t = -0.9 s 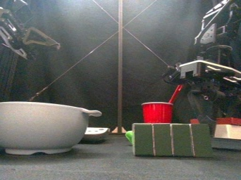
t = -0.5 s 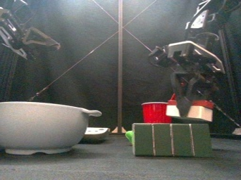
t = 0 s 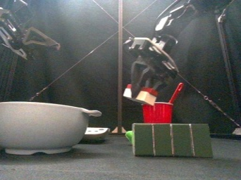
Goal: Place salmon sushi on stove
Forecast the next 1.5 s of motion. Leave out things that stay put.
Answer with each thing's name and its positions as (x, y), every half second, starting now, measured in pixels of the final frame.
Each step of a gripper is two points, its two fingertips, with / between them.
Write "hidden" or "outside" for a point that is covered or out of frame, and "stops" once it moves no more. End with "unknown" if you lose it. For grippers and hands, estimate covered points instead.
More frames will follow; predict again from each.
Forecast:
salmon sushi toy: (140, 95) (116, 102) (91, 109) (90, 113)
right gripper: (133, 99)/(145, 98) (108, 104)/(120, 105) (84, 110)/(95, 112) (84, 114)/(95, 115)

